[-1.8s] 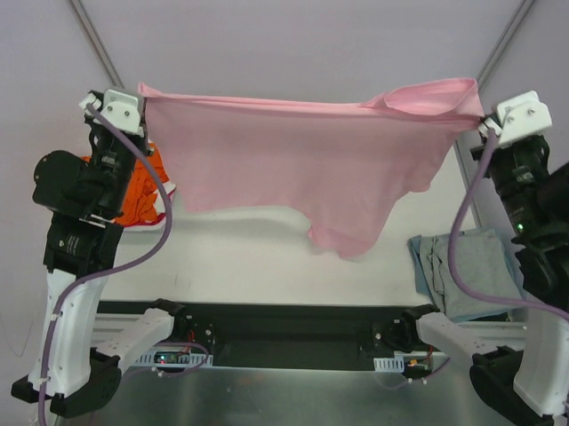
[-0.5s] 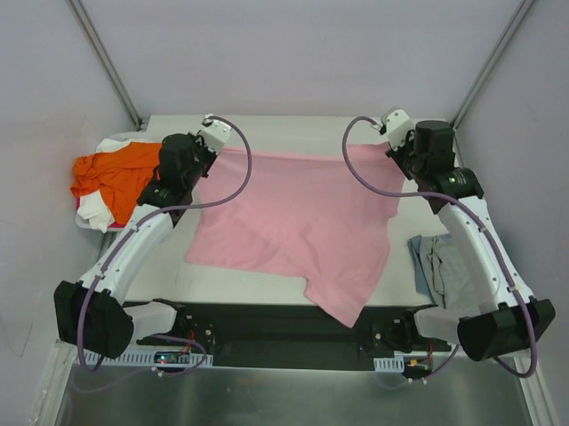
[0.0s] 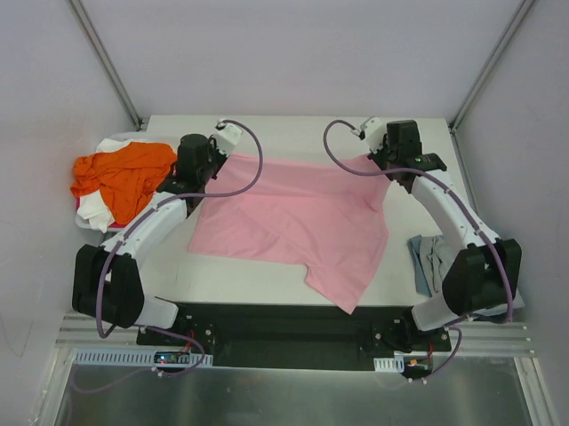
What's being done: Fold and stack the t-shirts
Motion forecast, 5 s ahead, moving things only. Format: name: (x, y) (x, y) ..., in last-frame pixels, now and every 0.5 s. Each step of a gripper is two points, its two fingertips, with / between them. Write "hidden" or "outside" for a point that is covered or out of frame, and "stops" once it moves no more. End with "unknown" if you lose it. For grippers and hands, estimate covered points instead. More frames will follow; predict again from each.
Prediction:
robot's left gripper: (210, 152)/(211, 153) (213, 145)/(214, 145) (214, 130)/(215, 130) (200, 118)/(223, 133) (211, 132)/(235, 151) (224, 161)/(244, 184) (229, 177)/(246, 199) (231, 177)/(248, 199) (236, 180)/(253, 201) (236, 188)/(254, 208) (235, 192)/(253, 211)
robot's right gripper: (392, 164)/(392, 164) (384, 155)/(384, 155) (381, 147)/(381, 147) (378, 145)/(401, 127) (369, 162)/(390, 143) (362, 197)/(382, 177) (356, 208)/(374, 190) (352, 210)/(368, 193) (356, 214)/(370, 196) (360, 218)/(374, 200) (366, 220)/(379, 201)

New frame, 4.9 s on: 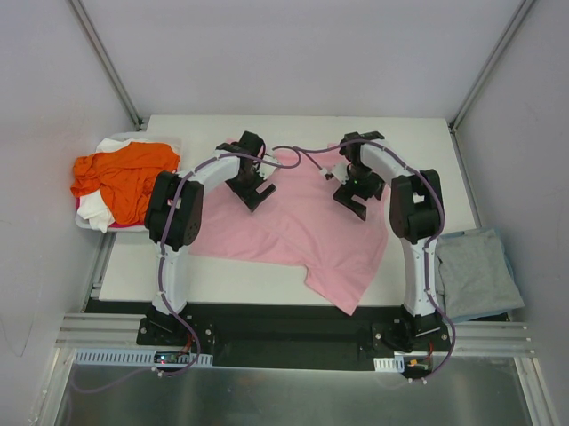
pink t-shirt: (303, 216) (303, 218) (303, 219) (303, 219) (302, 219) (298, 217) (298, 223) (299, 229) stops
robot's left gripper: (235, 190)/(253, 210) (235, 196)/(253, 215) (236, 198)/(254, 217) (239, 188)/(258, 206) (232, 193)/(252, 209) (229, 192)/(250, 206) (232, 197)/(253, 211) (229, 211)/(251, 224) (234, 188)/(256, 203) (237, 171)/(260, 185) (235, 169)/(258, 184)
robot's right gripper: (364, 219)/(378, 200) (370, 220)/(383, 200) (374, 219)/(387, 197) (355, 209)/(370, 190) (340, 217)/(358, 203) (339, 215)/(358, 202) (345, 221)/(364, 208) (349, 230)/(368, 216) (348, 202)/(368, 187) (343, 175)/(363, 158) (341, 160)/(361, 143)

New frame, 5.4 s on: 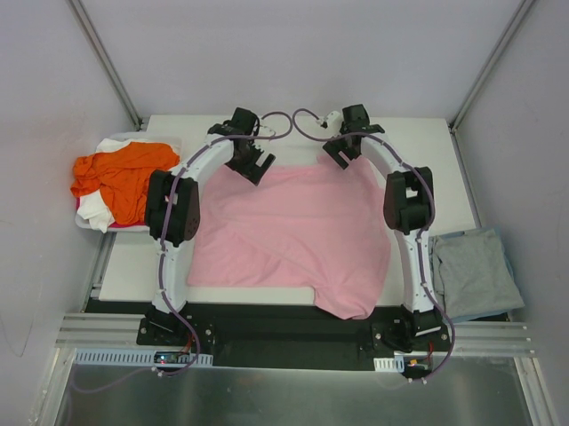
robot's left gripper: (235, 169)/(257, 184) (233, 174)/(255, 189) (229, 175)/(251, 191) (229, 175)/(251, 190) (229, 187)/(250, 204) (228, 190)/(249, 206) (228, 186)/(249, 203) (224, 184)/(245, 201) stops
robot's right gripper: (343, 163)/(361, 145) (346, 157)/(363, 138) (348, 152)/(363, 131) (350, 151)/(365, 130) (340, 151)/(356, 131) (343, 152)/(358, 131) (342, 145)/(359, 126) (333, 143)/(351, 124) (321, 148)/(338, 129) (322, 154)/(338, 135) (324, 154)/(340, 135)

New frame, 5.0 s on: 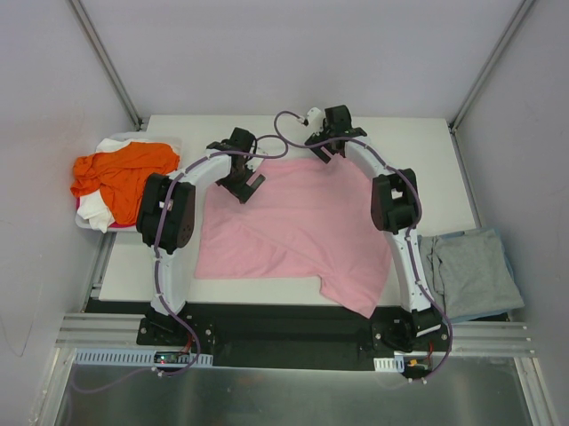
pink t-shirt: (304, 225) (304, 225) (305, 223) (308, 216) (311, 206) (312, 203) stops
robot's left gripper: (220, 184)/(241, 201) (219, 184)/(240, 201) (218, 182)/(240, 199) (217, 181)/(238, 199) (217, 182)/(239, 199) (231, 193)/(251, 210) (238, 206)/(257, 221) (233, 208)/(252, 224) stops
robot's right gripper: (324, 154)/(340, 135) (327, 151)/(342, 132) (329, 150)/(342, 129) (335, 141)/(348, 120) (339, 138)/(352, 116) (339, 138)/(351, 117) (338, 137)/(351, 116) (338, 138)/(351, 116) (339, 137)/(352, 116) (346, 136)/(358, 114) (350, 135)/(362, 113)

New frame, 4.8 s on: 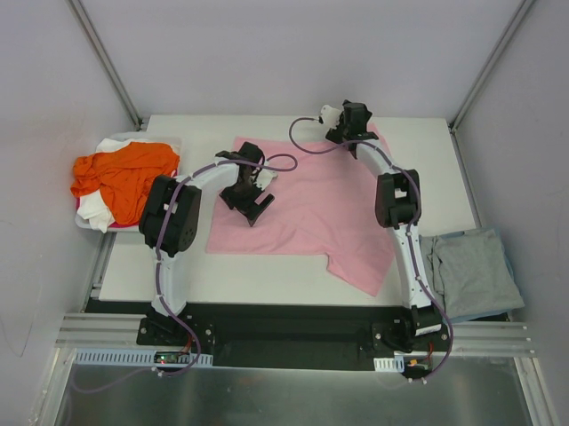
robot's left gripper: (232, 208)/(252, 224) (232, 208)/(252, 224) (233, 205)/(252, 222) (236, 192)/(256, 209) (236, 149)/(258, 165) (232, 147)/(255, 163) (241, 142)/(262, 157) (242, 149)/(262, 164) (231, 146)/(253, 163) (238, 177)/(257, 198) (238, 186)/(256, 207)
robot's right gripper: (350, 135)/(362, 114) (348, 134)/(360, 113) (334, 137)/(345, 115) (342, 133)/(354, 111) (351, 173)/(368, 152) (357, 218)/(375, 200) (352, 188)/(372, 172) (349, 189)/(369, 173) (351, 197)/(371, 181) (354, 209)/(372, 193) (354, 216)/(371, 200)

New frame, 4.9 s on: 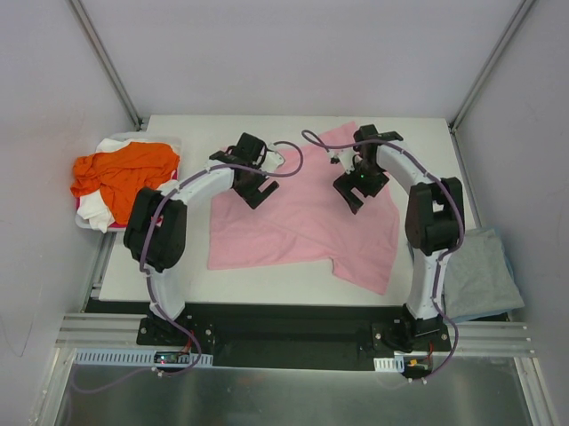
pink t-shirt: (314, 207) (315, 207) (317, 204) (316, 202) (314, 200) (312, 198) (310, 193) (310, 189) (309, 188) stops
robot's left gripper: (237, 183)/(256, 204) (237, 191)/(255, 211) (241, 186)/(259, 204) (240, 192)/(259, 208) (238, 189)/(258, 202) (237, 185)/(257, 198) (236, 178)/(256, 192) (237, 173)/(257, 187) (236, 172)/(257, 186) (235, 164)/(256, 179) (234, 163)/(254, 178)
robot's right gripper: (354, 213)/(371, 197) (355, 217)/(372, 202) (355, 211)/(372, 196) (357, 210)/(373, 195) (360, 210)/(377, 195) (360, 207)/(377, 192) (359, 204)/(376, 189) (360, 199)/(377, 183) stops

